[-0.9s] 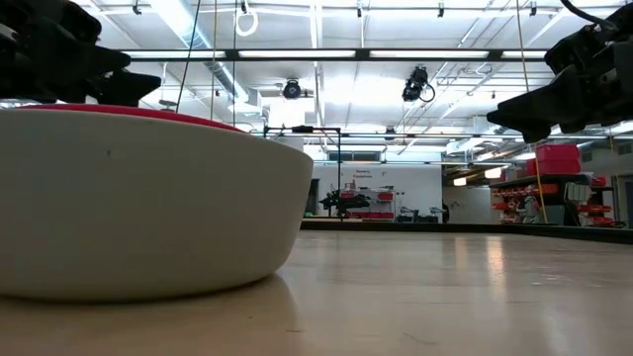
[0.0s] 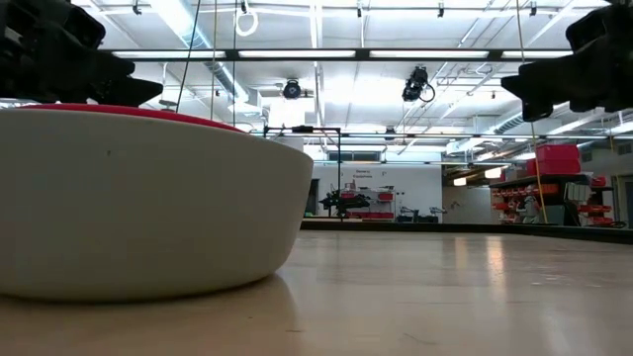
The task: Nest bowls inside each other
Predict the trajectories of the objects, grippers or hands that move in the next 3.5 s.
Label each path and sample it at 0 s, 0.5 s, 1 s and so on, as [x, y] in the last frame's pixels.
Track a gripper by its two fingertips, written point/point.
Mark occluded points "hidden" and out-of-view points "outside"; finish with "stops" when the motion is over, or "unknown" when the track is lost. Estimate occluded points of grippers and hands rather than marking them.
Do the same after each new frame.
robot's left gripper: [158, 89]/[130, 70] [158, 90]/[130, 72] [160, 91]/[137, 69] [162, 78]/[136, 60] stops

